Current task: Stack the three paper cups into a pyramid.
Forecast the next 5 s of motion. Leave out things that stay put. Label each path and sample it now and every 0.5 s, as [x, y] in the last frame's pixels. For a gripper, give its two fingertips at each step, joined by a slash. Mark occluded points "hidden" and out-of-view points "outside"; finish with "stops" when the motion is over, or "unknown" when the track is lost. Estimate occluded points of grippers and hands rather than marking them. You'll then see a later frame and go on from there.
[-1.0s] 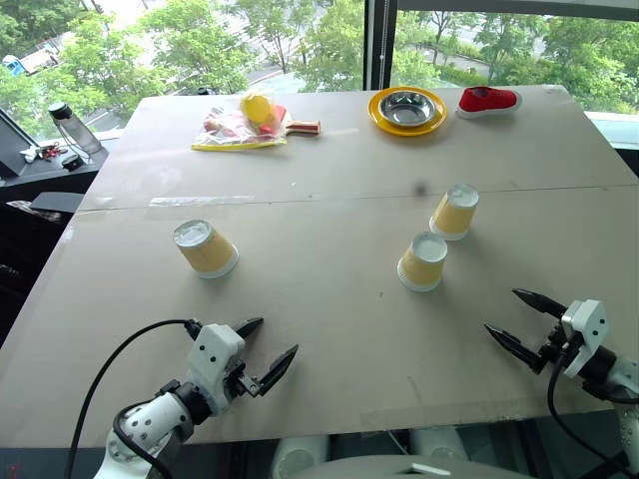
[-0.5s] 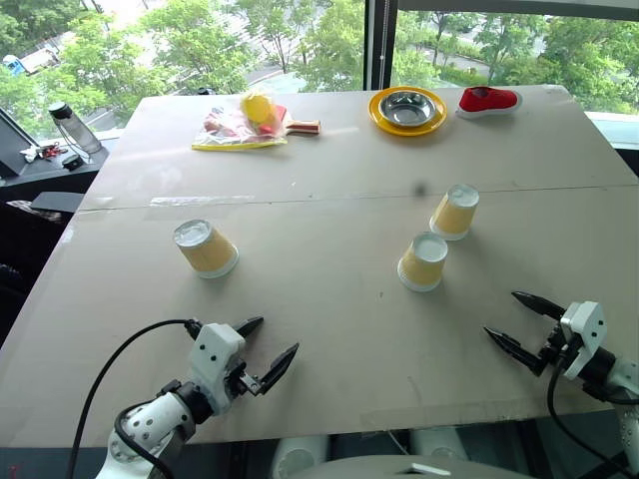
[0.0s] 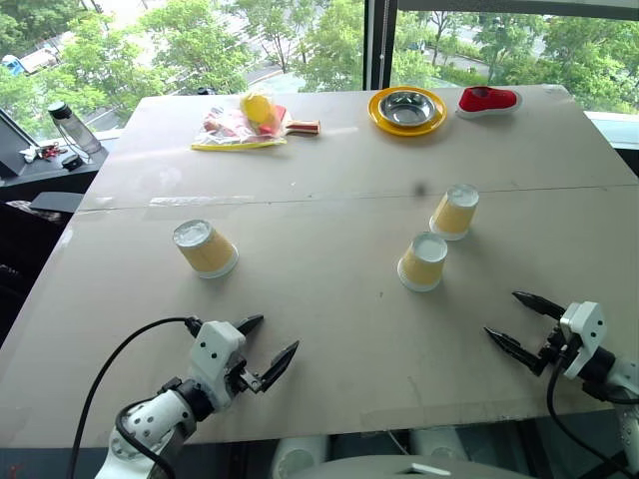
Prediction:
yellow paper cup: [422, 261] [422, 261] [422, 261] [384, 238] [346, 225] [357, 224] stops
yellow paper cup: [454, 213] [454, 213] [454, 213] [447, 209] [447, 209] [447, 209] [447, 209] [440, 212] [401, 227] [399, 228] [407, 231]
yellow paper cup: [206, 249] [206, 249] [203, 249] [194, 252] [193, 252] [191, 252] [191, 252] [191, 252] [194, 250] [192, 251] [197, 250]
left gripper: [264, 315]/[300, 340] [285, 283]/[316, 317] [293, 261]/[310, 313] [271, 245]/[299, 286] [262, 233]/[297, 267] [299, 219]/[332, 259] [316, 209]/[347, 253] [315, 213]/[345, 254] [294, 242]/[324, 278] [293, 236]/[323, 275] [243, 233]/[288, 256]
right gripper: [483, 326]/[512, 292] [447, 290]/[473, 256] [400, 259]/[422, 226] [362, 233]/[380, 207] [326, 216]/[354, 182] [386, 199]/[417, 164] [419, 196]/[451, 176] [422, 196]/[451, 182] [379, 216]/[407, 197] [376, 218]/[405, 197] [404, 242]/[427, 212]

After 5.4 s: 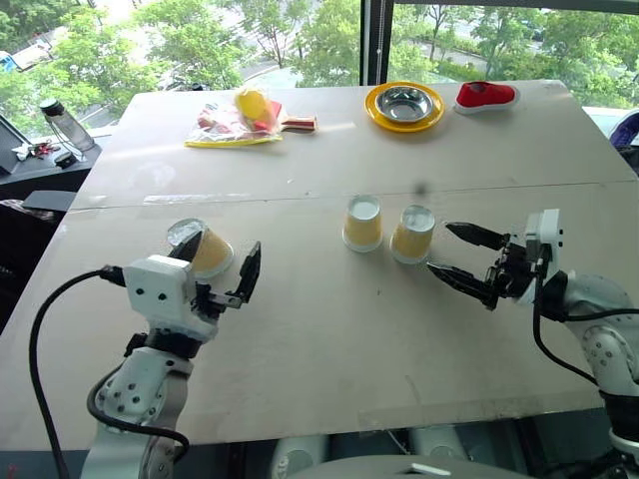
yellow paper cup: [412, 235] [412, 235] [411, 231] [403, 228] [401, 228] [405, 228] [405, 228] [411, 228] [408, 228] stops
yellow paper cup: [202, 249] [202, 249] [202, 249] [202, 249] [202, 249] [207, 244] [209, 242] [240, 194] [356, 154] [394, 176] [393, 183]
left gripper: [203, 231]/[260, 241] [285, 270]/[319, 311] [300, 268]/[326, 320] [291, 265]/[319, 315] [258, 256]/[295, 293] [177, 242]/[228, 256] [173, 226]/[221, 235] [212, 170]/[253, 178] [340, 119]/[372, 140] [388, 140]/[413, 167] [391, 139]/[414, 176]
right gripper: [426, 262]/[444, 225] [415, 244]/[443, 214] [401, 227]/[427, 206] [389, 225]/[417, 203] [415, 266]/[439, 234] [461, 299]/[474, 254] [467, 298]/[480, 253] [466, 289]/[481, 244] [472, 287]/[491, 245] [476, 287]/[499, 246] [476, 283]/[499, 243]

